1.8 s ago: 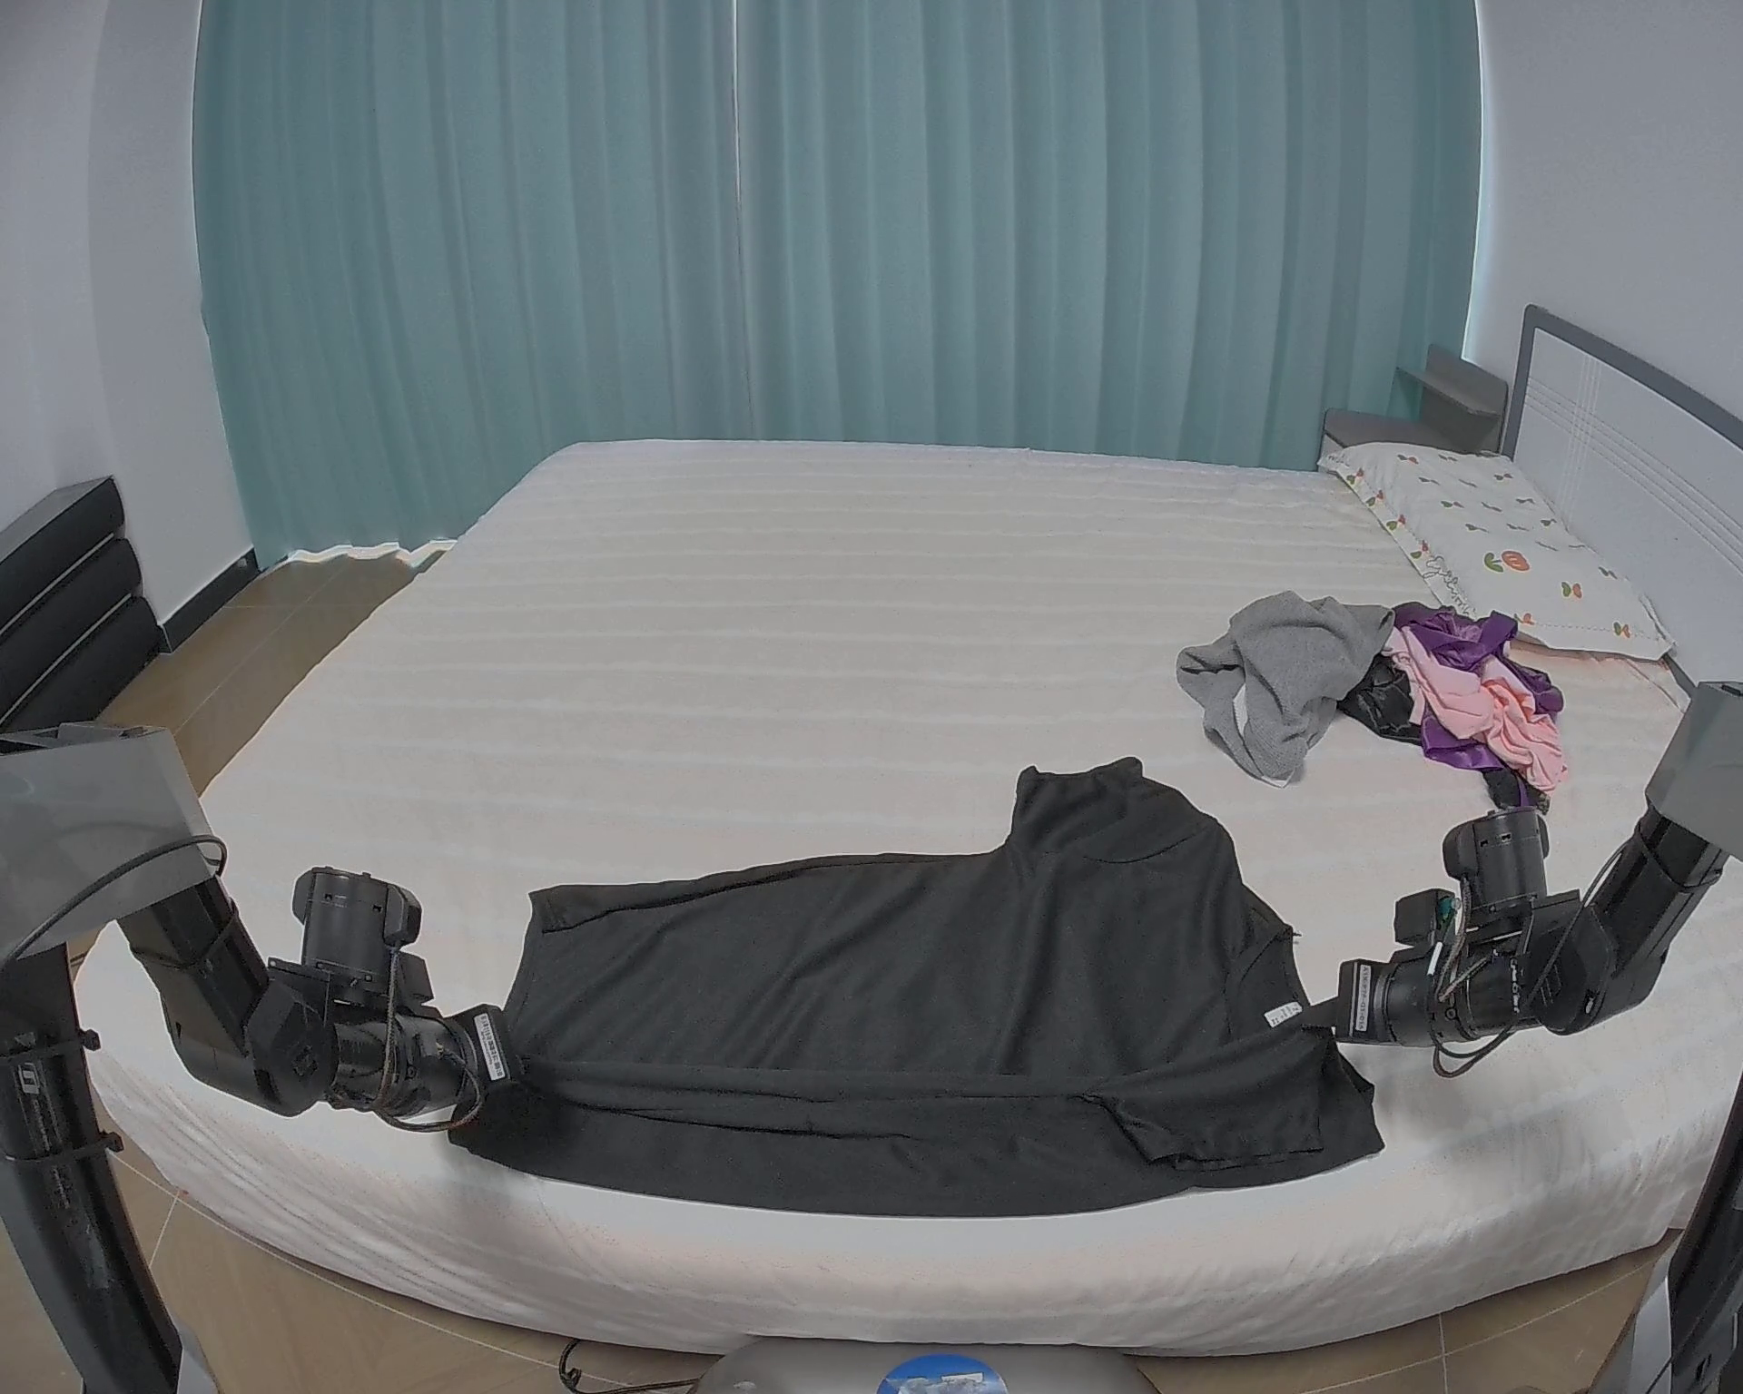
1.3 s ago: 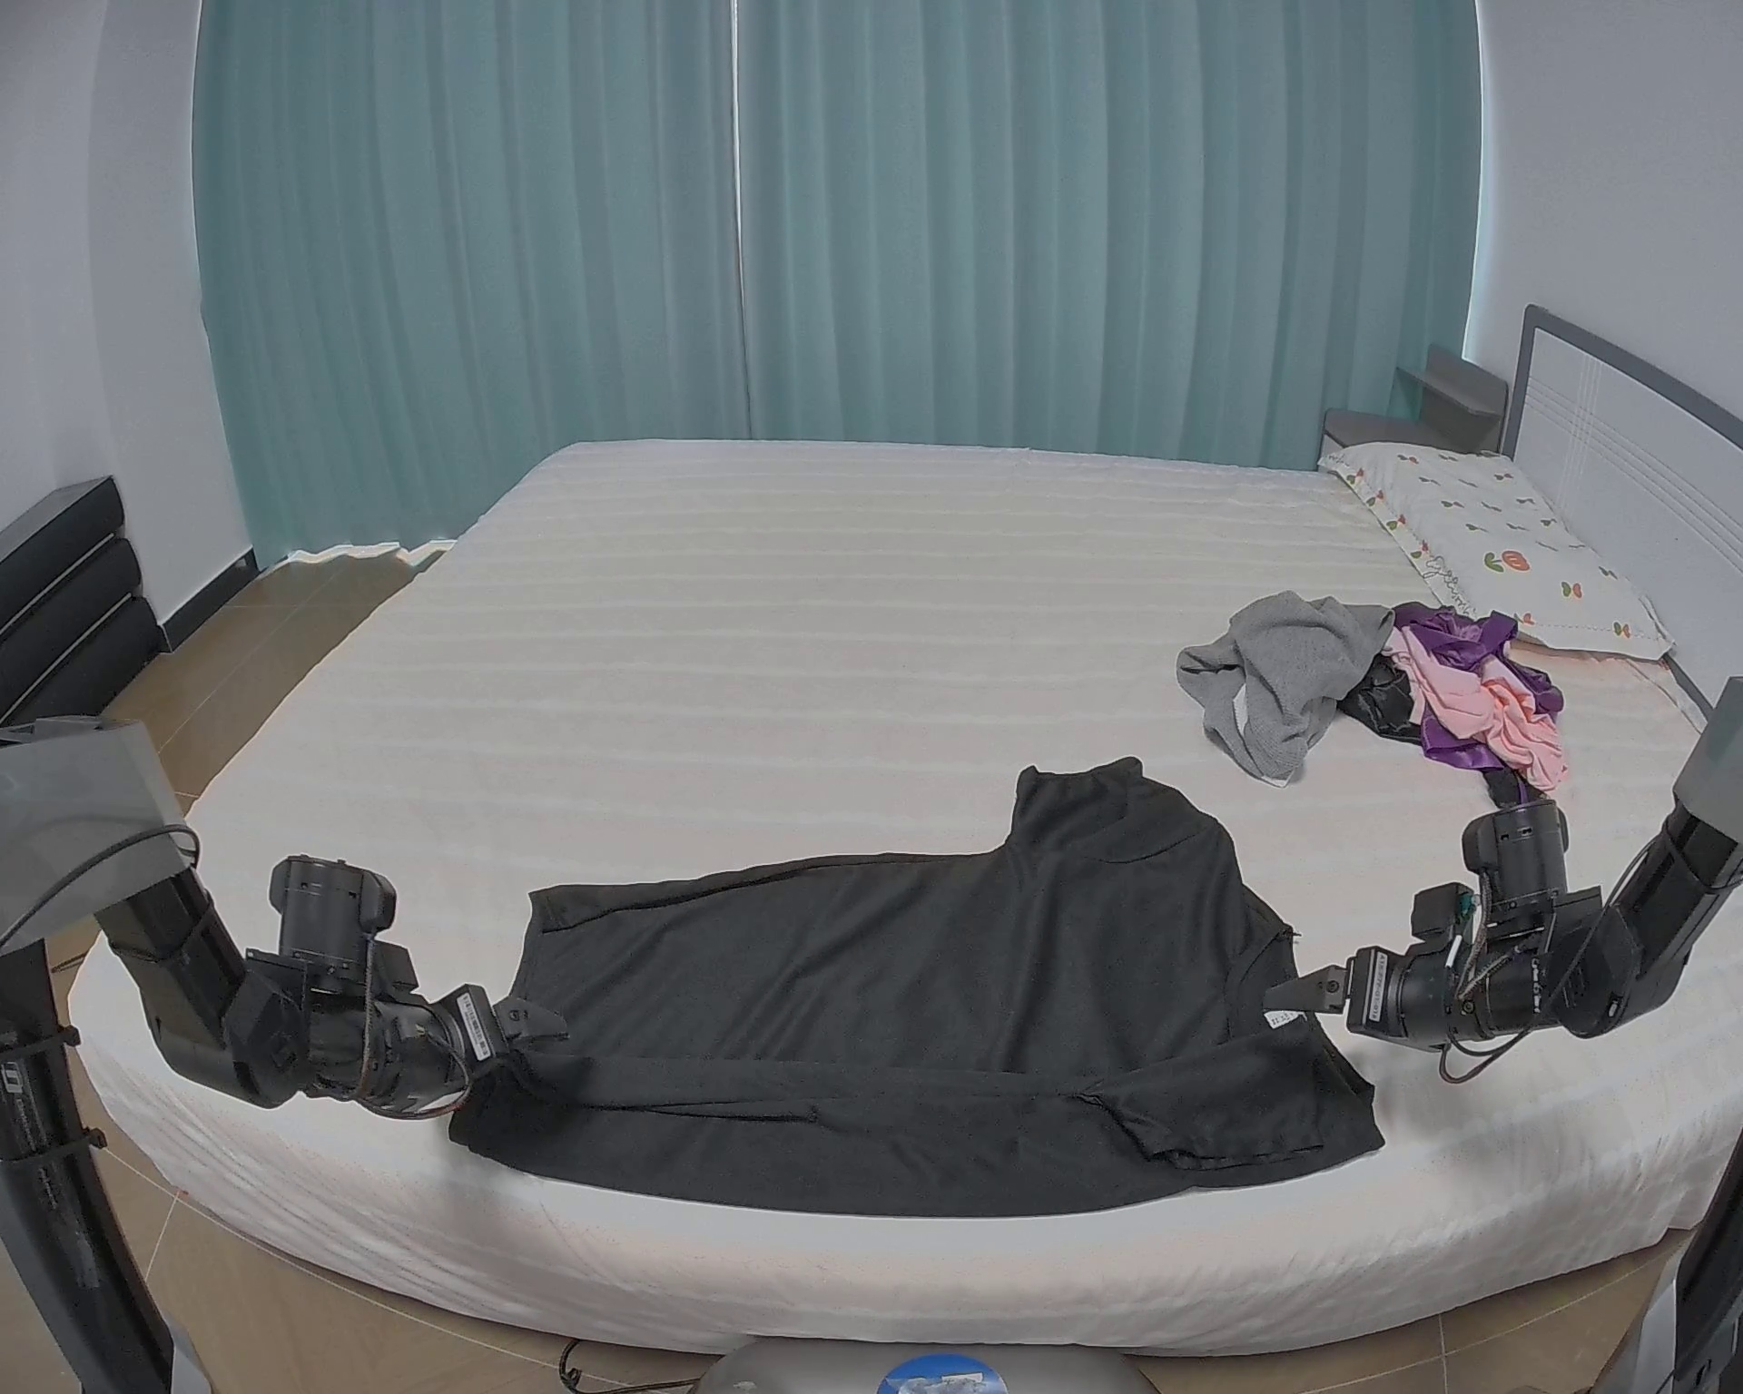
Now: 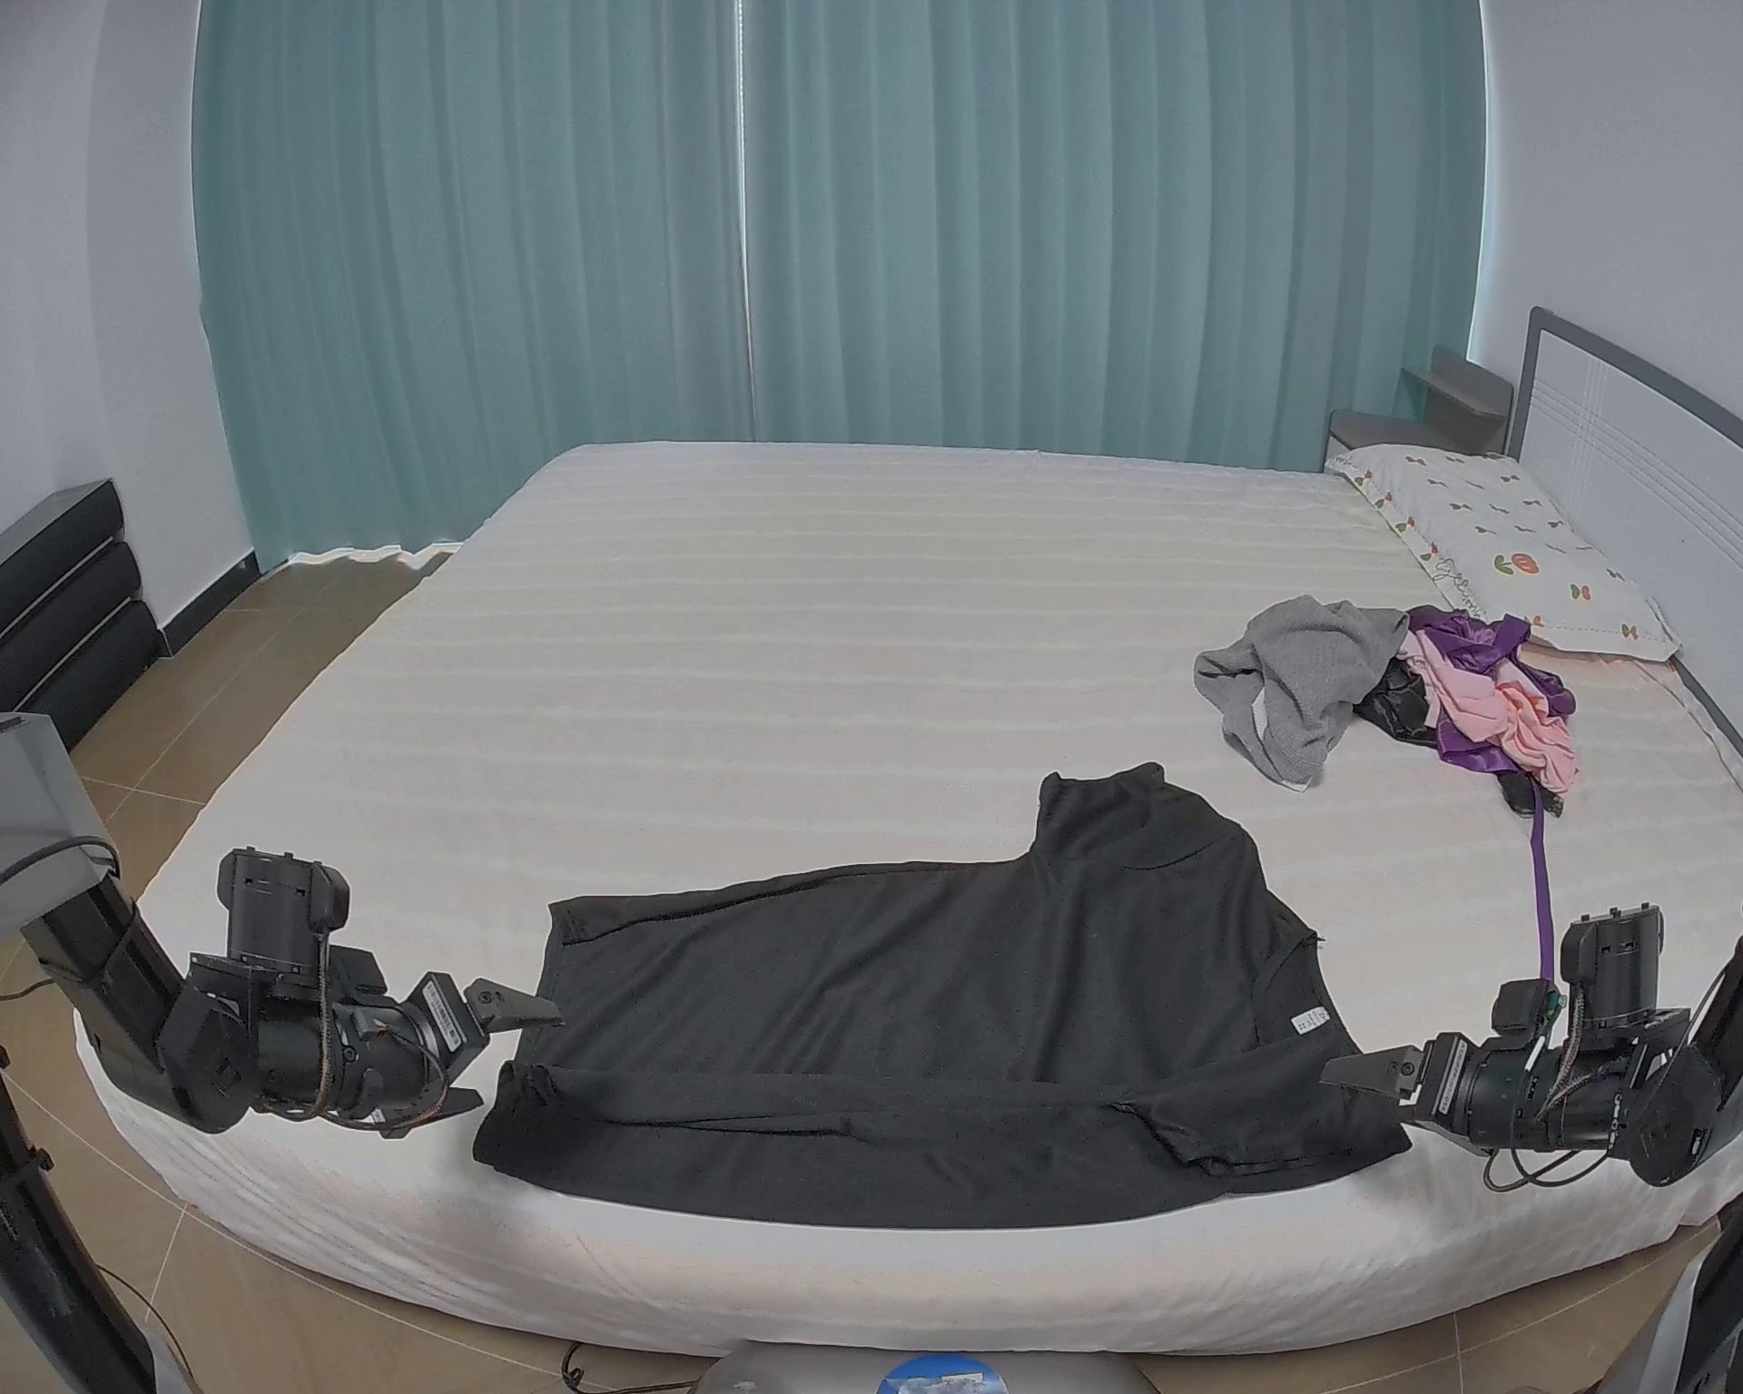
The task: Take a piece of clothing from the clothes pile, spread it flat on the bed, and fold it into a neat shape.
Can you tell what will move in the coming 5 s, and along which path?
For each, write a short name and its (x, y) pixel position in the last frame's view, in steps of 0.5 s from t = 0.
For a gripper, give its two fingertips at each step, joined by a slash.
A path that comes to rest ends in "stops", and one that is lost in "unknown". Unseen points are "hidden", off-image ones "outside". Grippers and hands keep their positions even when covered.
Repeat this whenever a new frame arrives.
robot's left gripper: (479, 1098)/(555, 1019) (515, 1120)/(609, 1055) (522, 1029)/(588, 933) (489, 1011)/(542, 912) (573, 1112)/(660, 1029) (597, 1134)/(703, 1076) (548, 1024)/(625, 939) (531, 988)/(589, 893) (510, 1016)/(591, 964) (519, 1029)/(604, 982) (558, 1032)/(585, 1017)

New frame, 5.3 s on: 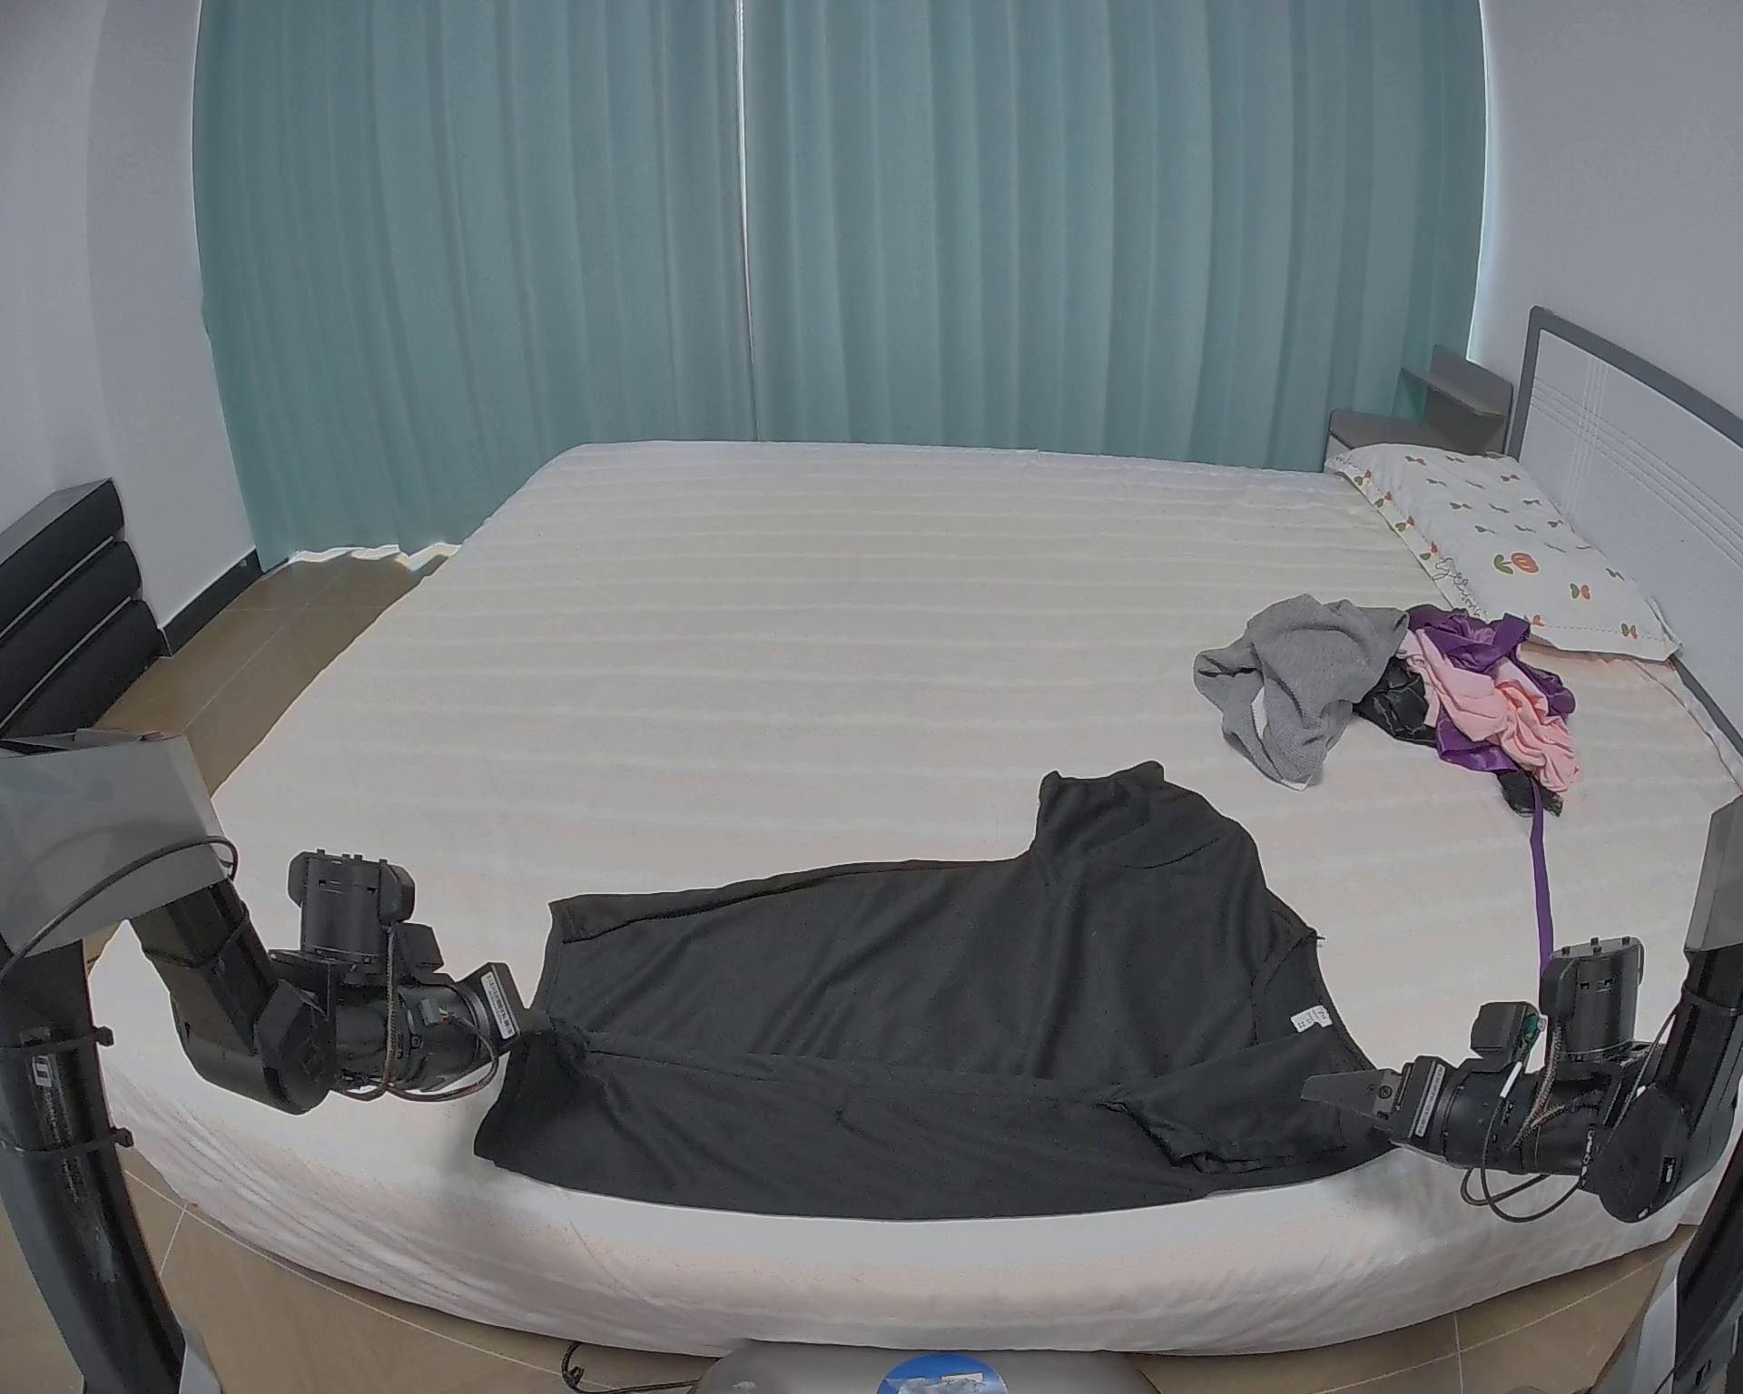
robot's left gripper: (543, 1027)/(547, 1024) (517, 1013)/(522, 1011) (516, 1014)/(521, 1011) (514, 1009)/(519, 1006) (514, 1011)/(519, 1008) (505, 1017)/(510, 1014) (469, 1036)/(474, 1033) (455, 1044)/(460, 1040) (451, 1051)/(455, 1047) (447, 1091)/(452, 1088) (440, 1090)/(445, 1087)
robot's right gripper: (1309, 1089)/(1379, 1121) (1293, 1051)/(1365, 1080) (1282, 1017)/(1348, 1039) (1263, 1022)/(1331, 1033) (1301, 1042)/(1305, 1042) (1338, 1035)/(1341, 1035) (1385, 1031)/(1388, 1031) (1408, 1018)/(1411, 1018) (1412, 1026)/(1415, 1027) (1417, 1077)/(1420, 1078) (1453, 1059)/(1456, 1059)

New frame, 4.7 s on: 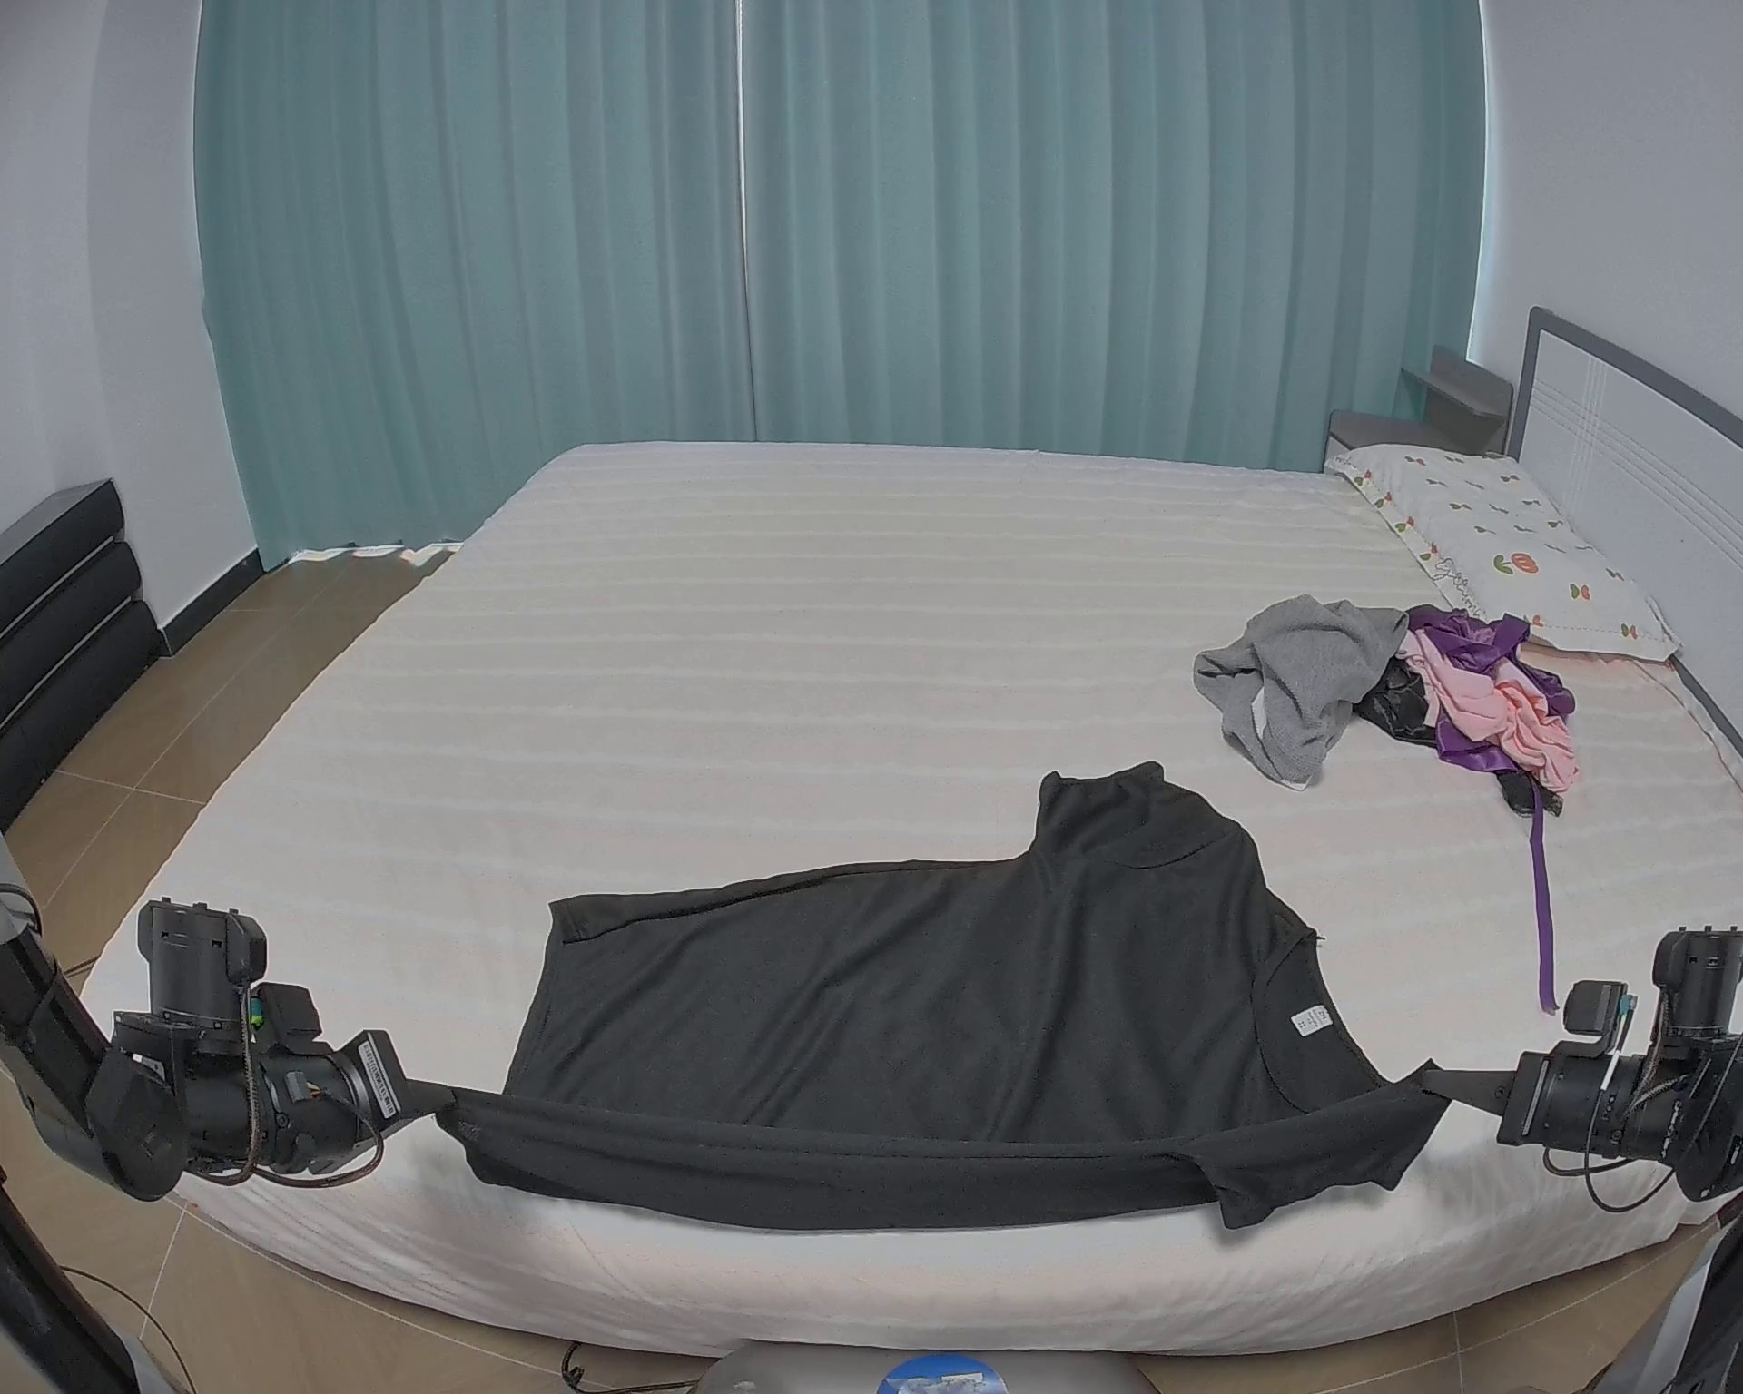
robot's left gripper: (443, 1102)/(448, 1098) (441, 1091)/(445, 1088) (439, 1123)/(444, 1120) (459, 1091)/(464, 1088) (485, 1067)/(490, 1064) (499, 1063)/(504, 1060) (481, 1081)/(543, 1047) (466, 1070)/(542, 1002) (463, 1059)/(538, 989) (487, 982)/(562, 908) (584, 939)/(668, 872)
robot's right gripper: (1428, 1080)/(1431, 1080) (1454, 1062)/(1457, 1063) (1441, 1091)/(1444, 1091) (1409, 1055)/(1412, 1055) (1372, 1022)/(1375, 1023) (1349, 1032)/(1352, 1032) (1314, 1038)/(1367, 1053) (1317, 1022)/(1374, 1047) stops

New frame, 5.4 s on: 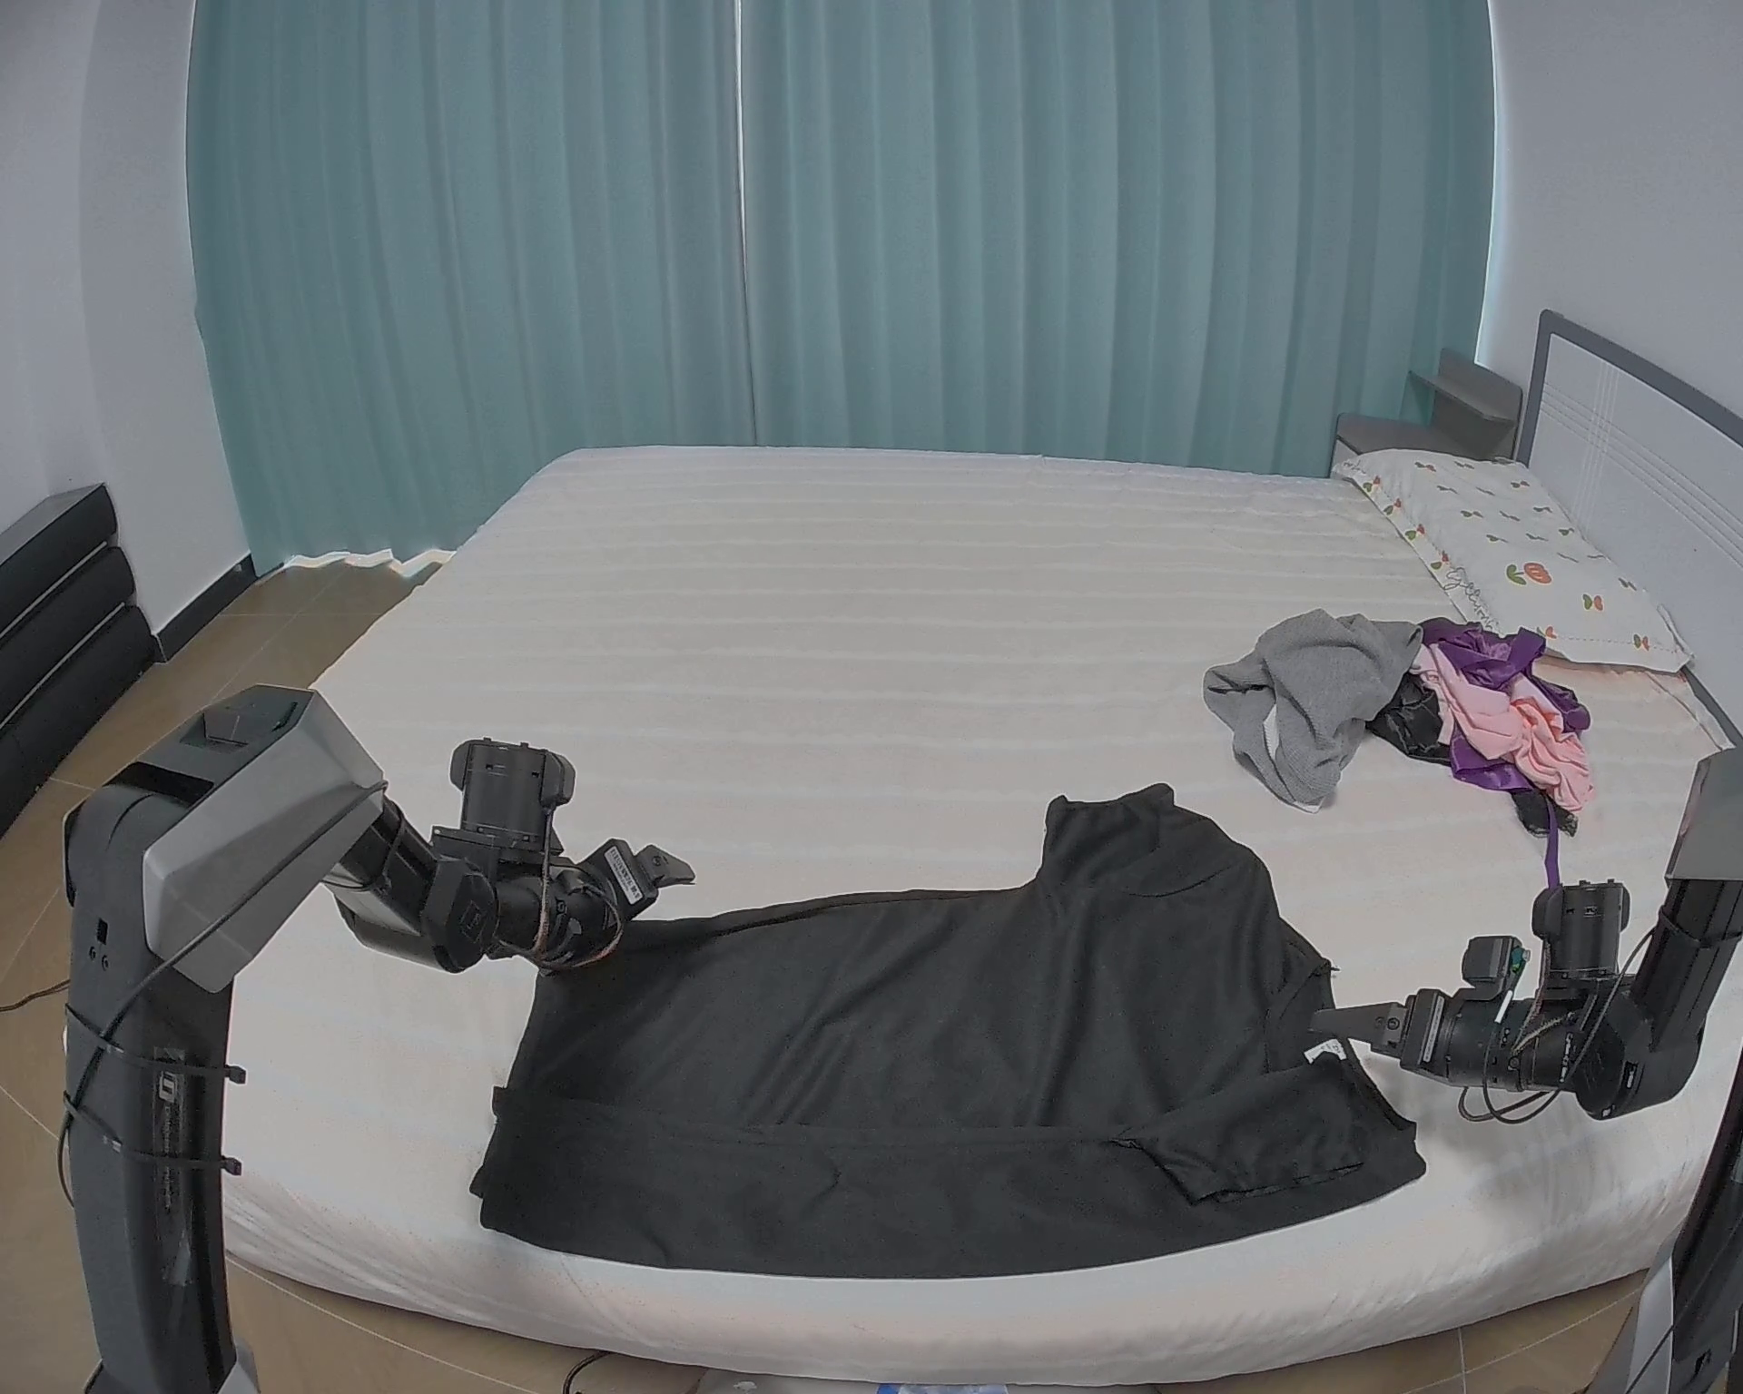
robot's left gripper: (602, 942)/(686, 879) (578, 851)/(642, 772) (563, 872)/(618, 788) (536, 883)/(608, 825) (538, 920)/(617, 879) (570, 903)/(577, 900) (554, 881)/(558, 878) stops
robot's right gripper: (1316, 1021)/(1375, 1046) (1316, 1022)/(1374, 1046) (1316, 1024)/(1374, 1048) (1315, 1026)/(1373, 1050) (1312, 1030)/(1370, 1054) (1309, 1028)/(1368, 1051) (1279, 928)/(1349, 954) (1218, 836)/(1290, 872) (1184, 814)/(1258, 856) (1217, 843)/(1229, 850) (1254, 843)/(1258, 846)

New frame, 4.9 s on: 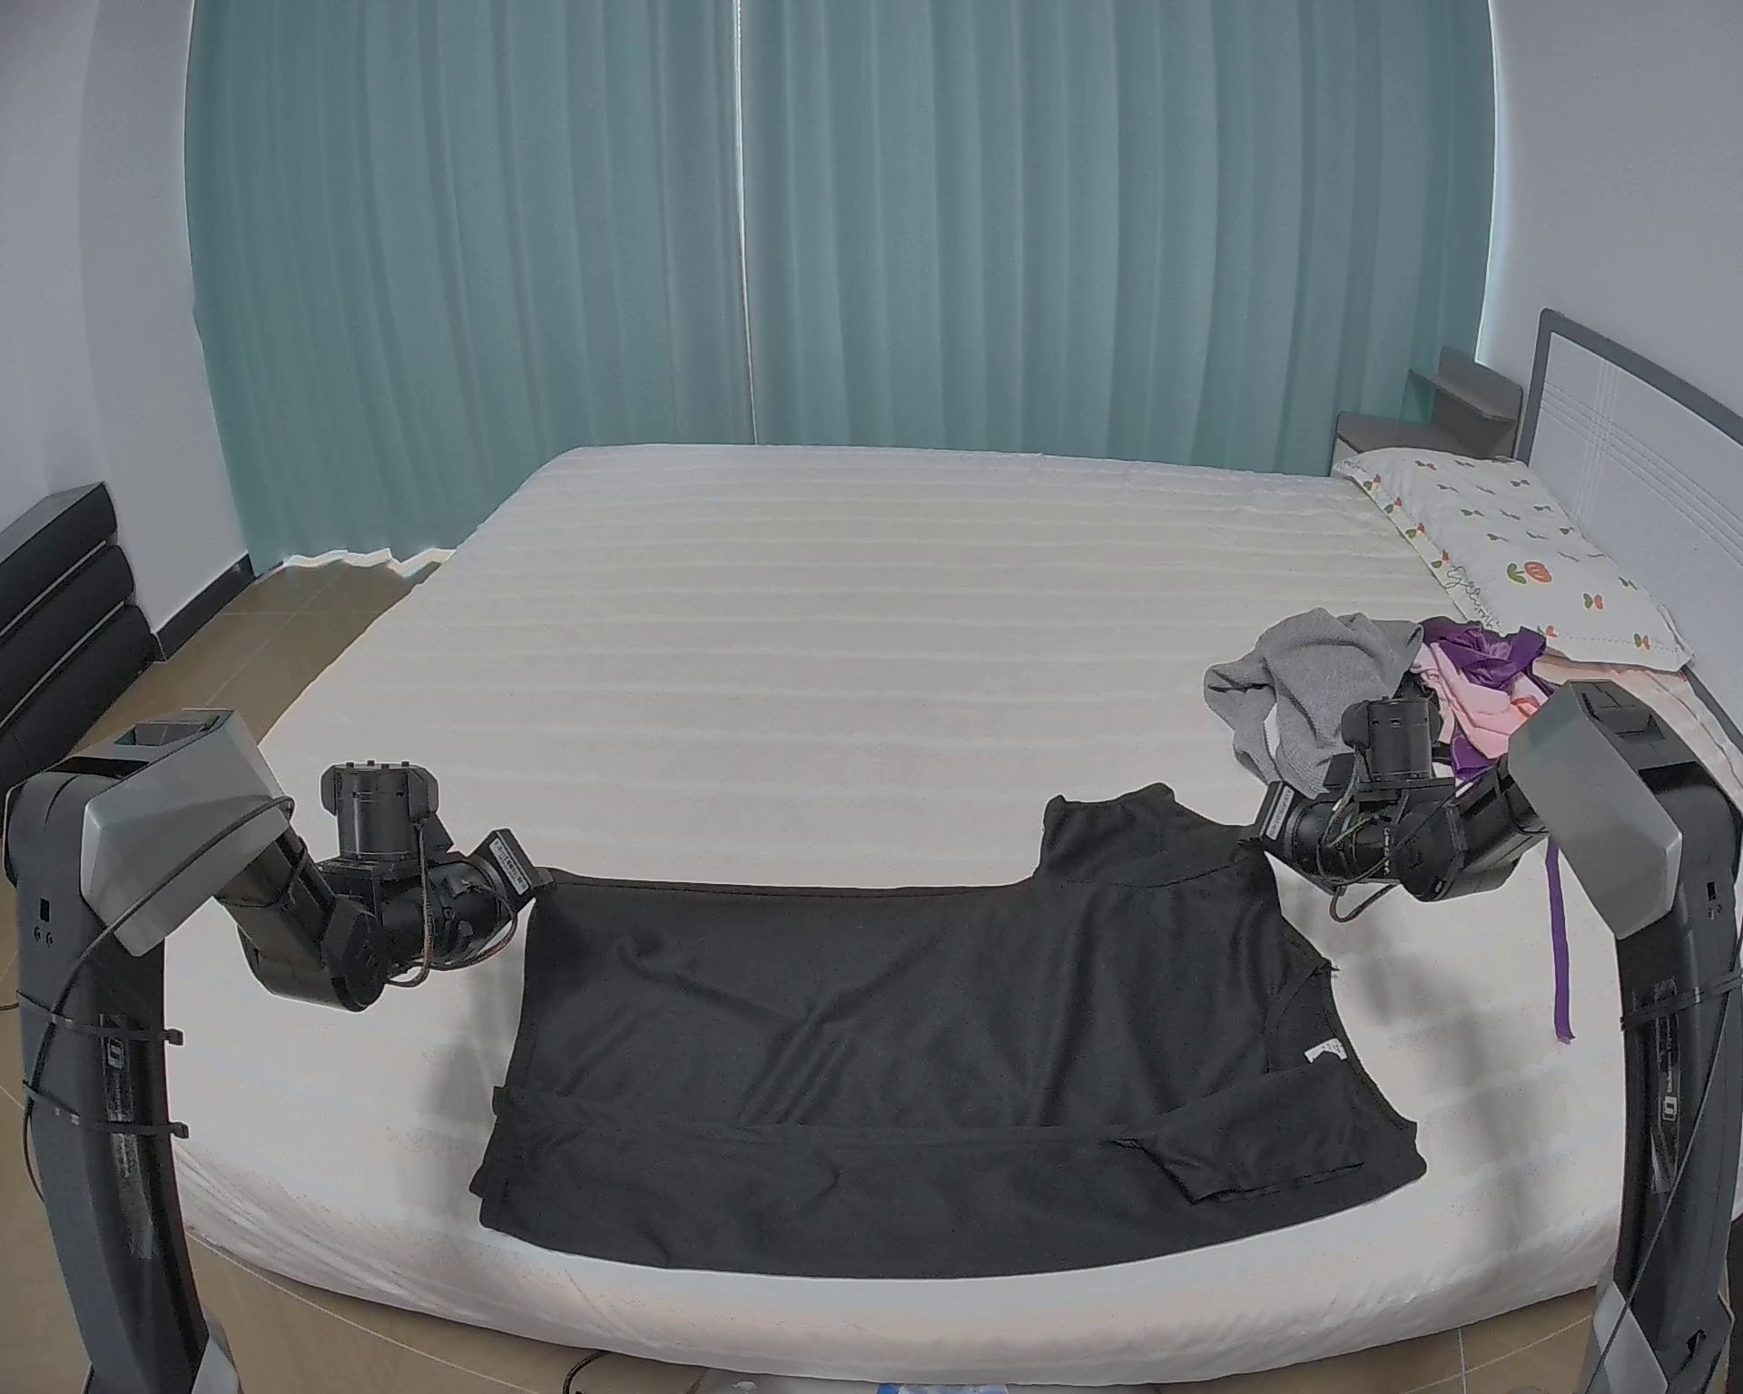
black T-shirt: (972, 1056) (959, 1049) (947, 1041) (942, 1035) (942, 1038) (942, 1043) (942, 1059) (942, 1083) (949, 1103) stops
robot's left gripper: (542, 885)/(546, 881) (523, 856)/(527, 852) (502, 843)/(505, 838) (485, 833)/(489, 828) (486, 841)/(490, 837) (490, 850)/(493, 846) (490, 876)/(493, 872) (481, 898)/(485, 894) (481, 980)/(485, 977) (489, 1037)/(494, 1034) (456, 1061)/(532, 1011)
robot's right gripper: (1247, 839)/(1250, 842) (1279, 819)/(1282, 822) (1288, 818)/(1291, 821) (1296, 796)/(1299, 800) (1301, 811)/(1304, 814) (1303, 812)/(1306, 816) (1303, 839)/(1306, 842) (1329, 898)/(1333, 901) (1326, 985)/(1329, 987) (1326, 1026)/(1330, 1027) (1298, 992)/(1366, 1030)

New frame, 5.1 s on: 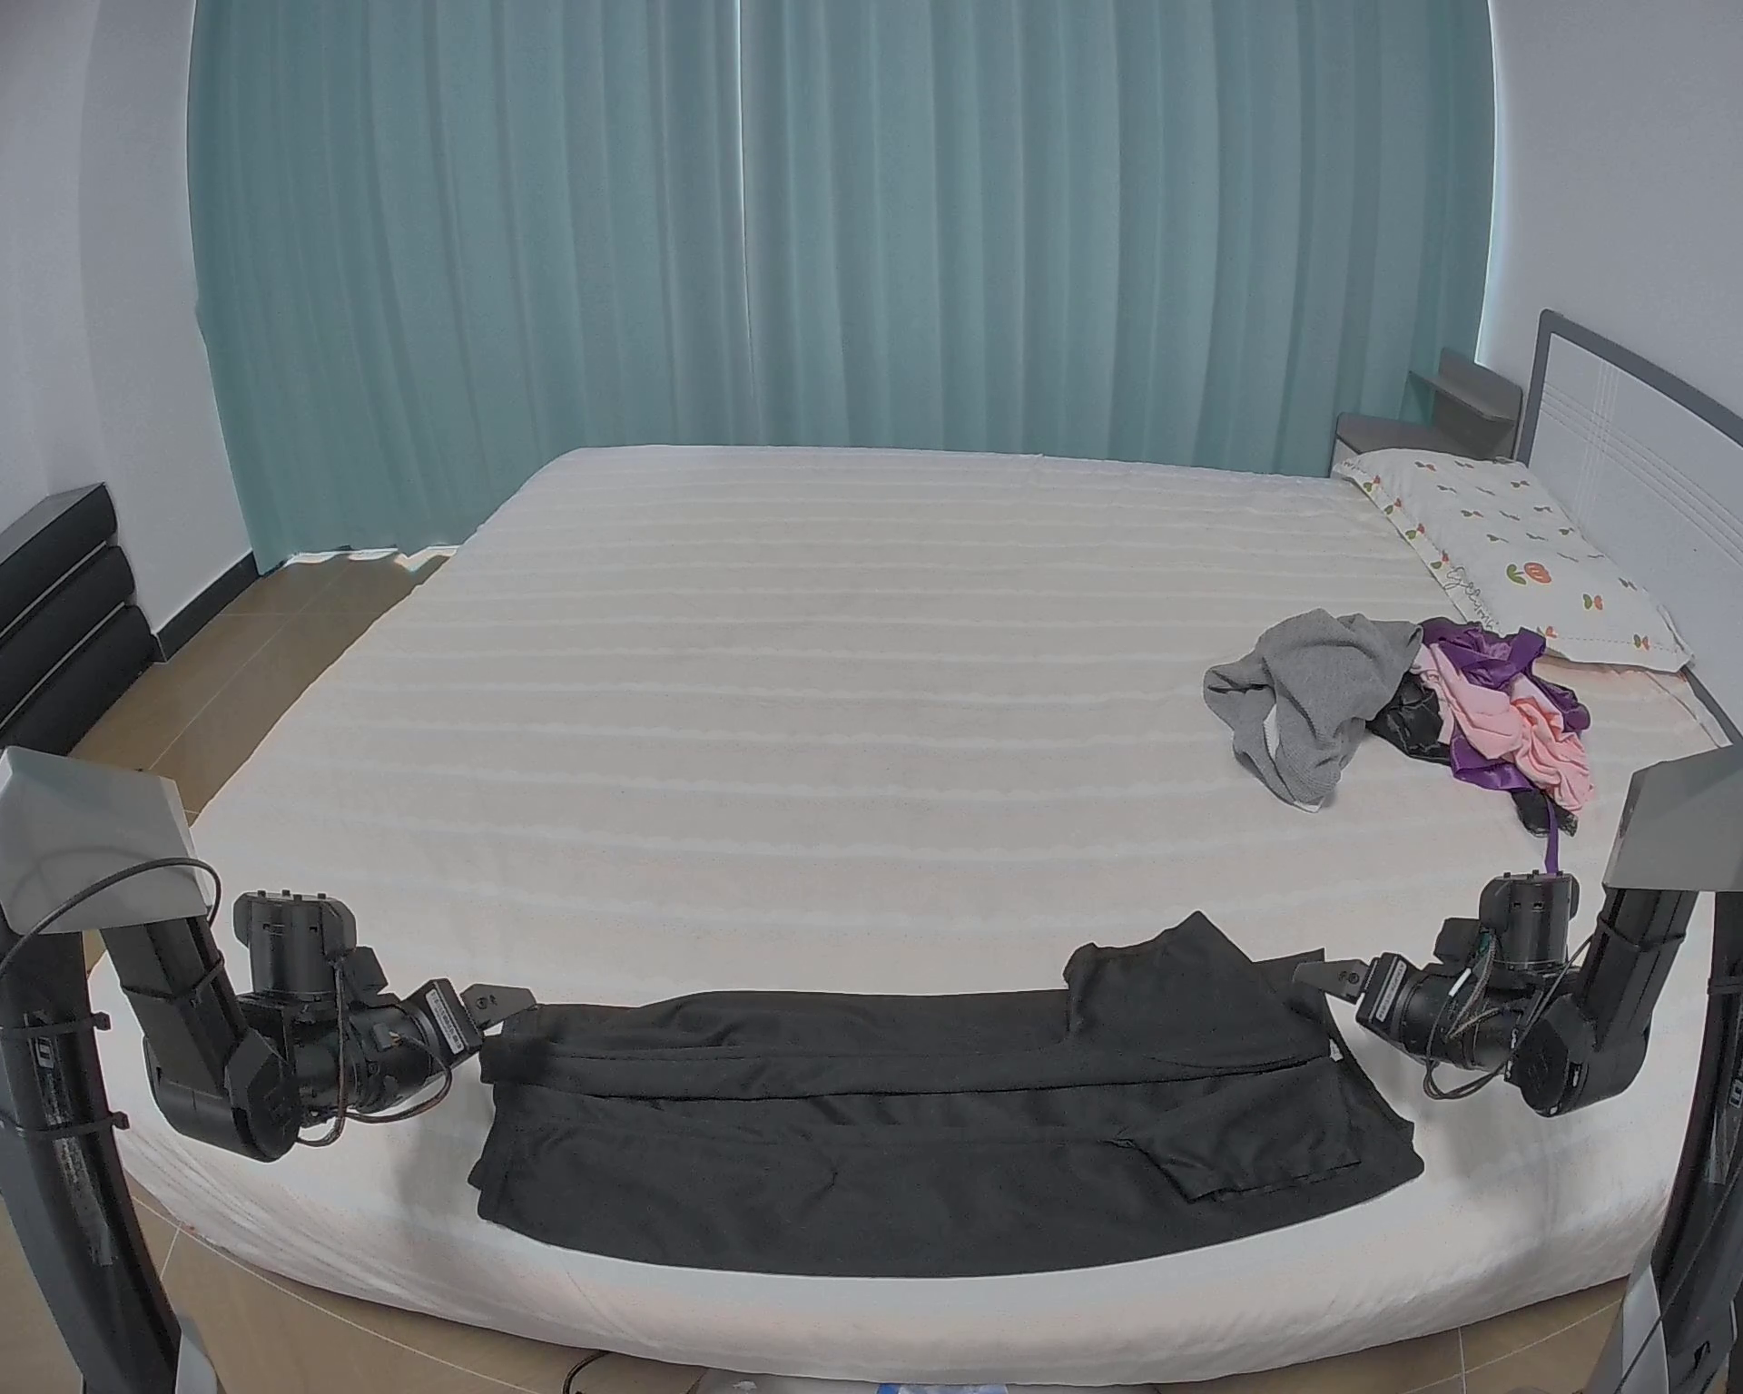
black T-shirt: (953, 1114) (953, 1114) (953, 1114) (953, 1114) (950, 1108) (950, 1107) (950, 1106) (950, 1103) (950, 1105) (950, 1105) (950, 1046)
robot's left gripper: (450, 1054)/(529, 1002) (470, 998)/(546, 937) (509, 1000)/(594, 957) (549, 995)/(554, 992) (507, 957)/(511, 954) (501, 953)/(505, 949) (503, 962)/(507, 959) (503, 963)/(507, 960) (479, 983)/(532, 942) (447, 1009)/(511, 934) (445, 1086)/(515, 1013)
robot's right gripper: (1302, 976)/(1367, 1020) (1305, 943)/(1364, 997) (1303, 941)/(1362, 995) (1303, 940)/(1363, 994) (1302, 938)/(1361, 992) (1295, 937)/(1354, 992) (1299, 941)/(1328, 969) (1329, 929)/(1332, 932) (1319, 912)/(1347, 944) (1324, 878)/(1378, 943) (1361, 918)/(1416, 997)

